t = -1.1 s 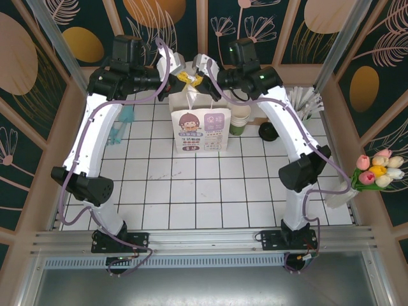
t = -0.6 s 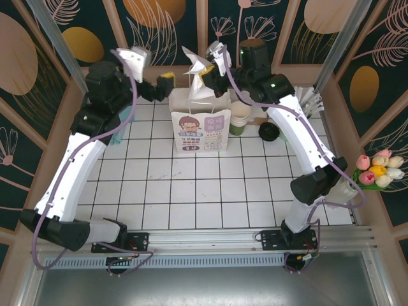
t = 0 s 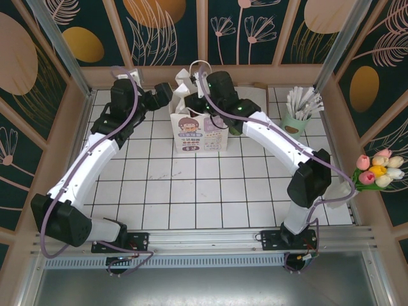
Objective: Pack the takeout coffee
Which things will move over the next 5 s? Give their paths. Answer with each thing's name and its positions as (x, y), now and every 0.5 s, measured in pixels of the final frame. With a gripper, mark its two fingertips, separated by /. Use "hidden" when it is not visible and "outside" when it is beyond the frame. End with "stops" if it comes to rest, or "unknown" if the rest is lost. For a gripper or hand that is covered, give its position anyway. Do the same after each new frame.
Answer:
white paper napkin: (184, 92) (184, 94) (185, 95) (188, 98) (192, 103) (195, 110) (196, 113) stops
robot's left gripper: (145, 95)/(166, 87) (153, 98)/(169, 92) (163, 107)/(175, 104) (167, 107)/(172, 106) (171, 108)/(171, 108) (171, 107)/(172, 107) (170, 107)/(170, 107) (166, 106)/(169, 105) (129, 100)/(153, 94) (88, 153)/(111, 139) (94, 161)/(116, 150)
robot's right gripper: (186, 100)/(186, 100) (184, 102)/(185, 101) (187, 105)/(192, 103) (191, 98)/(200, 93) (190, 109)/(191, 108) (191, 109)/(193, 106) (196, 101)/(203, 92) (224, 99)/(248, 86) (273, 115)/(299, 118) (287, 130)/(309, 140) (284, 141)/(305, 149)

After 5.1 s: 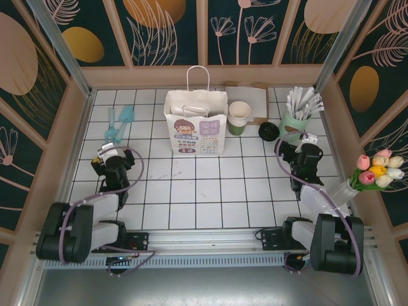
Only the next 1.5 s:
robot's left gripper: (99, 157)/(122, 149) (108, 145)/(131, 140) (104, 144)/(127, 138) (103, 143)/(126, 137)
robot's right gripper: (283, 140)/(303, 147) (275, 139)/(296, 142) (269, 141)/(291, 142) (275, 138)/(296, 141)

